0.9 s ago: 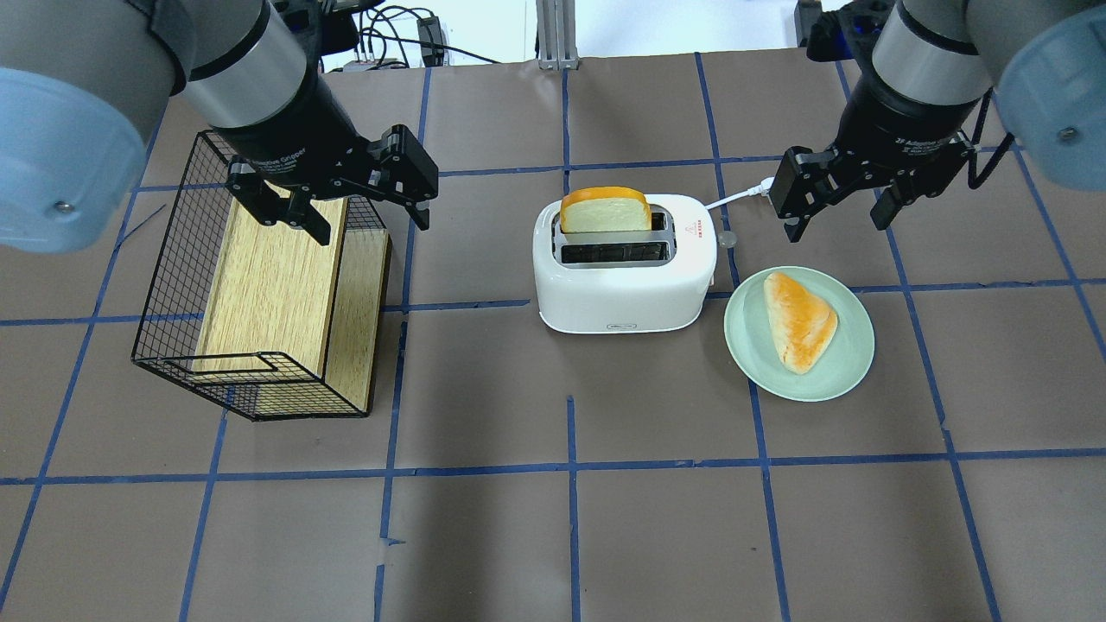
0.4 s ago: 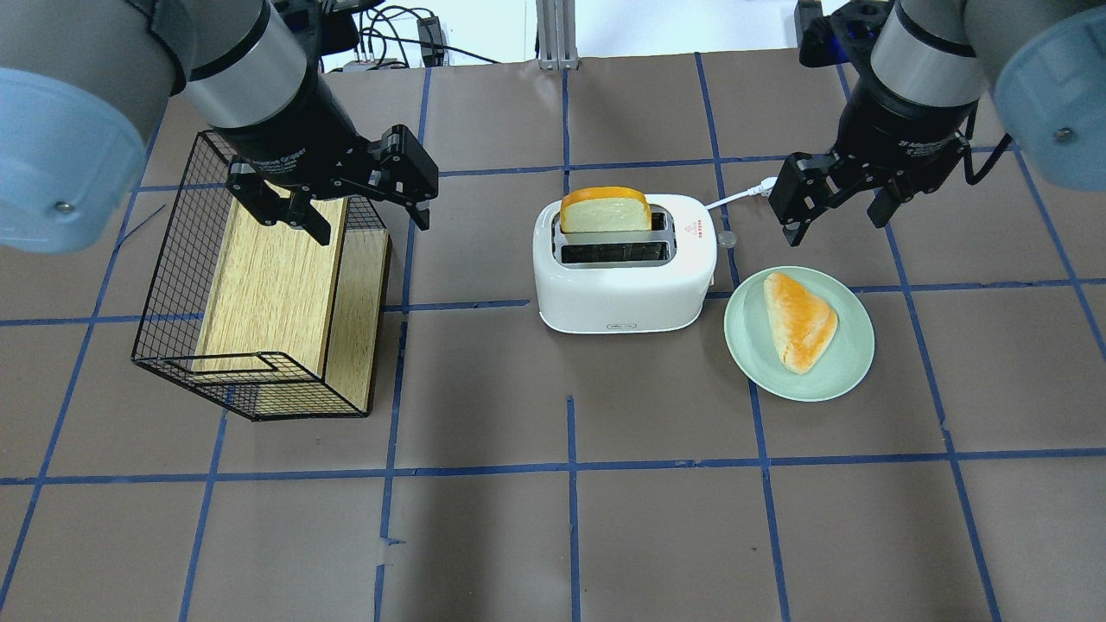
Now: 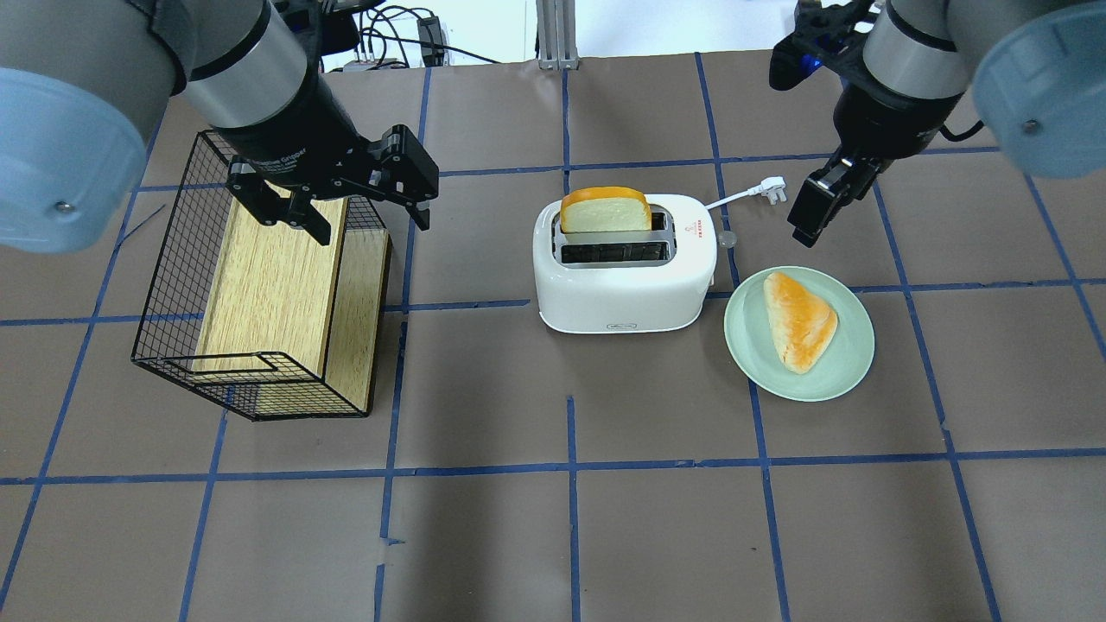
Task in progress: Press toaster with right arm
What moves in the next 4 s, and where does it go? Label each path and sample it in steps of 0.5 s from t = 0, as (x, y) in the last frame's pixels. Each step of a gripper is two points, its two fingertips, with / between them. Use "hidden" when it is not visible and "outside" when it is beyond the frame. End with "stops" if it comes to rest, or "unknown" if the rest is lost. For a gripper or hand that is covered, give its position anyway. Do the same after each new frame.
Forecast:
right gripper: (804, 244)/(810, 237) (794, 229)/(801, 224) (761, 249)/(768, 244) (739, 255)/(746, 250) (726, 247)/(733, 242) (724, 251)/(731, 246) (723, 255)/(730, 249) (728, 234)/(735, 229) (747, 225)/(755, 220)

